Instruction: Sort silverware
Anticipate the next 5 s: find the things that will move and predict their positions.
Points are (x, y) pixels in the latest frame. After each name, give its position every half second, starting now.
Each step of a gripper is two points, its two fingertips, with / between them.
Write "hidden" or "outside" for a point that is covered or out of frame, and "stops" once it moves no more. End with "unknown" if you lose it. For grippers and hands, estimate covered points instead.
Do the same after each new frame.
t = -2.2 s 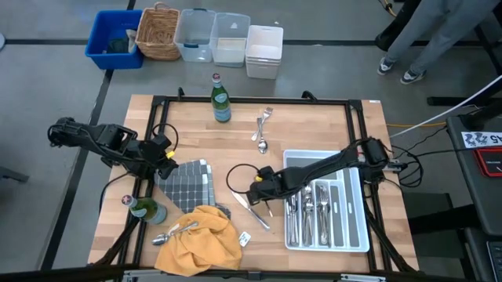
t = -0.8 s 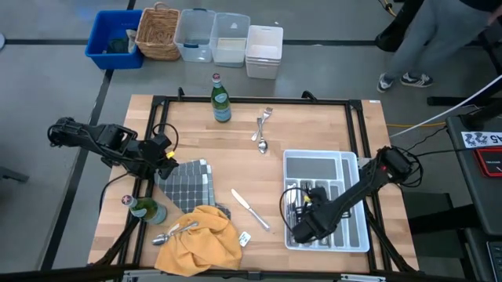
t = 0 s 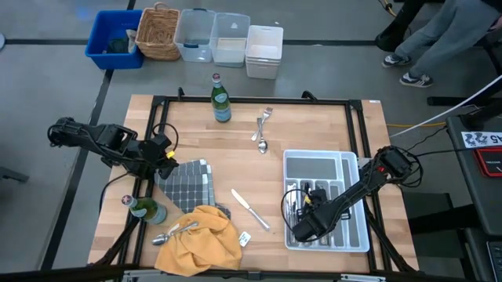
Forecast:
silver table knife: (251, 209) (251, 209) (251, 209) (251, 209) (250, 209) (250, 209) (255, 204) (256, 201) stops
robot's right gripper: (321, 213)/(327, 212) (298, 215)/(303, 214) (251, 221)/(255, 217) (248, 215)/(252, 211) (248, 214)/(251, 210) (249, 210)/(252, 207) (254, 205)/(258, 202) (258, 199)/(259, 198) (255, 199)/(256, 199) stops

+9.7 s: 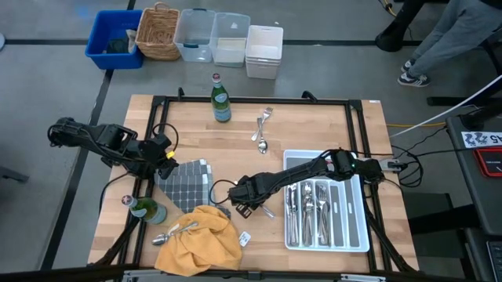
silver table knife: (255, 200) (255, 200) (251, 201) (252, 197) (250, 201) (243, 211) stops
robot's right gripper: (254, 203)/(258, 199) (255, 202)/(256, 200) (253, 203)/(254, 202) (256, 201)/(258, 199) (259, 197)/(261, 195) (238, 204)/(239, 202) (244, 213)/(247, 208) (242, 213)/(245, 205) (242, 214)/(244, 207) (245, 214)/(247, 207) (246, 211)/(247, 209)

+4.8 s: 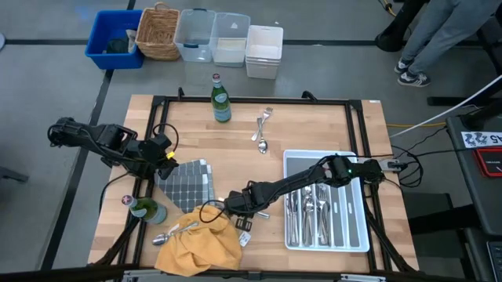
robot's left gripper: (176, 162)/(178, 164) (176, 162)/(178, 164) (176, 162)/(178, 164) (176, 162)/(178, 164) (201, 171)/(202, 173) (204, 181)/(206, 182) (214, 190)/(217, 191) (220, 196)/(223, 197) stops

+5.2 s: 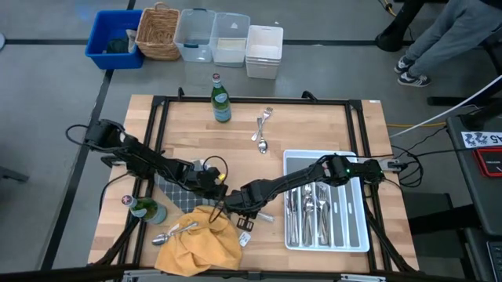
silver table knife: (248, 210) (248, 210) (248, 210) (248, 211) (249, 211) (250, 211) (253, 212) (254, 213) (256, 225) (270, 210) (280, 212)
robot's left gripper: (225, 199)/(228, 200) (224, 201)/(226, 202) (226, 199)/(229, 200) (230, 202)/(232, 202) (231, 202)/(232, 202) (232, 202)/(233, 202) (239, 203)/(239, 203) (241, 204)/(241, 204) (239, 208)/(239, 208) (253, 195)/(253, 195) (267, 197)/(267, 197)
robot's right gripper: (249, 211)/(250, 208) (249, 210)/(250, 208) (249, 211)/(250, 208) (250, 211)/(251, 208) (250, 211)/(252, 208) (249, 213)/(251, 208) (253, 210)/(256, 205) (256, 203)/(259, 198) (261, 199)/(264, 194) (276, 195)/(279, 189) (287, 201)/(291, 196)

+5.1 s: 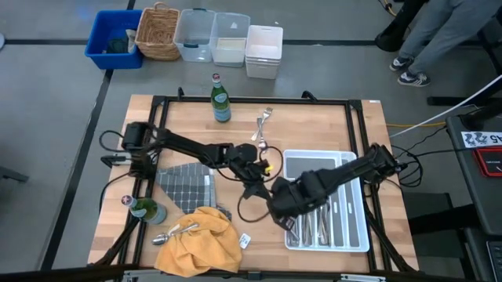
robot's left gripper: (270, 199)/(270, 199) (278, 197)/(278, 197) (278, 198)/(278, 198) (277, 205)/(277, 205) (277, 206)/(277, 206) (276, 209)/(276, 209) (277, 210)/(277, 210) (277, 213)/(277, 213) (281, 208)/(279, 210) (277, 185)/(276, 189) (267, 187)/(266, 190)
robot's right gripper: (289, 206)/(293, 200) (296, 220)/(300, 214) (292, 222)/(296, 218) (284, 210)/(289, 206) (282, 218)/(286, 213) (277, 214)/(282, 210) (276, 210)/(281, 206) (278, 214)/(282, 210) (281, 210)/(281, 210) (287, 206)/(287, 206) (286, 201)/(287, 201)

